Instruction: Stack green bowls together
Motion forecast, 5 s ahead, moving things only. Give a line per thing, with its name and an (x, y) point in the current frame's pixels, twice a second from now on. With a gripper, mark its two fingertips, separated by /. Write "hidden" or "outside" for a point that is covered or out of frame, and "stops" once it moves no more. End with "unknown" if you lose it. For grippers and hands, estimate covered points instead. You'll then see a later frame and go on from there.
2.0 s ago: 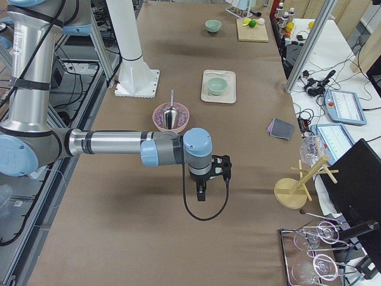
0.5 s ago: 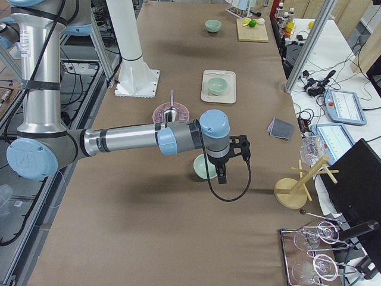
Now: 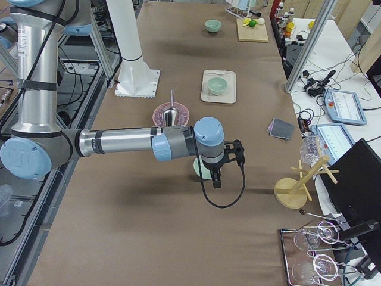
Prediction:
robot's left gripper: outside outside outside (214, 2)/(213, 7) (216, 9)/(214, 14) (215, 13)/(214, 18) (214, 16)/(213, 20) (214, 18)/(212, 21) (213, 20)/(213, 21) (214, 21)/(214, 21) (216, 19)/(216, 19)
robot's right gripper: (214, 163)/(218, 184) (215, 167)/(219, 187) (219, 158)/(220, 178) (219, 157)/(220, 175) stops

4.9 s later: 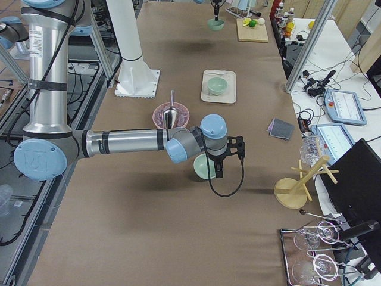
green bowl: (215, 24) (221, 27) (221, 38) (220, 51) (219, 62) (218, 73) (218, 78) (218, 82) stops
robot's left gripper: (216, 20)/(216, 20) (219, 21)/(219, 21) (220, 29)/(220, 29) (218, 41)/(218, 41) (216, 57)/(216, 57) (213, 67)/(214, 67) (214, 72)/(214, 72) (213, 75)/(214, 75) stops

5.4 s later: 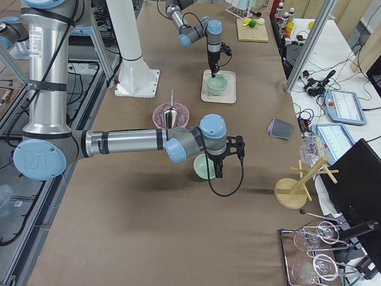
robot's left gripper: (213, 76)/(213, 77) (213, 77)/(214, 78) (213, 77)/(214, 78) (212, 73)/(215, 76) (209, 54)/(211, 60) (214, 32)/(213, 38) (218, 15)/(215, 20) (218, 11)/(215, 17) (219, 7)/(216, 12) stops
robot's right gripper: (218, 155)/(220, 174) (218, 156)/(220, 174) (219, 155)/(220, 174) (219, 156)/(220, 175) (216, 162)/(217, 180) (213, 164)/(214, 183) (212, 163)/(214, 181) (211, 164)/(213, 181) (212, 171)/(213, 188) (210, 172)/(211, 186) (211, 174)/(212, 178)

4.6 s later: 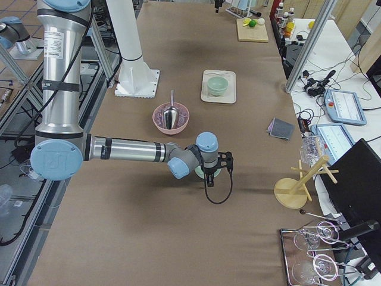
green bowl: (207, 167) (212, 159) (216, 151) (222, 138) (228, 115) (234, 93) (229, 84) (225, 77) (222, 78) (220, 79) (218, 81)
robot's left gripper: (219, 6)/(216, 12) (218, 7)/(215, 12) (218, 7)/(215, 12) (219, 1)/(215, 7) outside stops
robot's right gripper: (210, 173)/(211, 185) (212, 174)/(212, 175) (215, 167)/(215, 168) (224, 150)/(224, 151) (233, 126)/(233, 126) (231, 101)/(231, 102) (227, 86)/(227, 87) (221, 83)/(221, 84) (217, 83)/(217, 84) (216, 85)/(216, 86) (215, 87)/(215, 88)

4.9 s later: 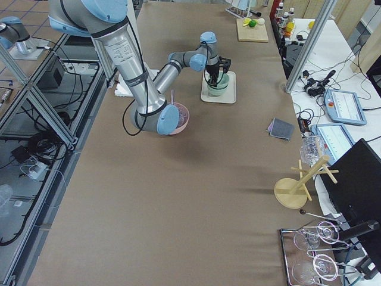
robot's right gripper: (215, 87)/(215, 87) (215, 88)/(214, 89) (214, 89)/(214, 89) (214, 89)/(214, 90) (214, 89)/(214, 89) (214, 90)/(213, 90) (214, 89)/(213, 90) (214, 89)/(214, 90) (216, 85)/(214, 92) (220, 85)/(218, 95) (225, 100)/(226, 112)

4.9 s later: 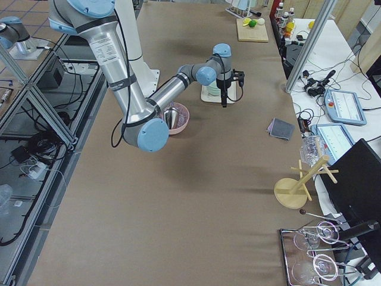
robot's right gripper: (225, 97)/(225, 108) (225, 125)/(228, 138) (214, 160)/(219, 177) (205, 180)/(206, 199) (201, 180)/(201, 200) stops

